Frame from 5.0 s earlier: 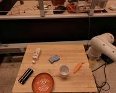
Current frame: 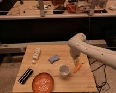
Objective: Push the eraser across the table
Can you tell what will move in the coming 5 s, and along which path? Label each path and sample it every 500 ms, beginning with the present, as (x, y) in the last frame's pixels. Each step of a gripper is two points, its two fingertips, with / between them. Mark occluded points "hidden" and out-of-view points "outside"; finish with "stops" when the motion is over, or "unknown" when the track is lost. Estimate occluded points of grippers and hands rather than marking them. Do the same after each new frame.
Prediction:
robot's right gripper: (76, 65)/(70, 54) (75, 66)/(69, 54) (73, 66)/(67, 55) (71, 66)/(64, 56) (70, 67)/(62, 57) (68, 67)/(60, 57) (67, 66)/(59, 57) (65, 66)/(56, 57) (64, 66)/(55, 57) (62, 66)/(53, 57) (61, 66)/(52, 58)

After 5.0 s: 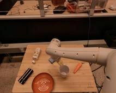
robot's right gripper: (61, 66)/(52, 58) (59, 66)/(50, 58) (58, 66)/(48, 59) (57, 67)/(47, 60) (55, 68)/(45, 61) (53, 68)/(43, 61) (53, 68)/(42, 62) (52, 68)/(41, 61) (49, 66)/(43, 63) (46, 64)/(45, 63) (46, 63)/(45, 63)

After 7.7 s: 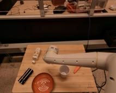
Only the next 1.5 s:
robot's right gripper: (47, 61)/(46, 61) (47, 61)/(46, 60) (46, 62)/(45, 61) (42, 64)/(41, 64)

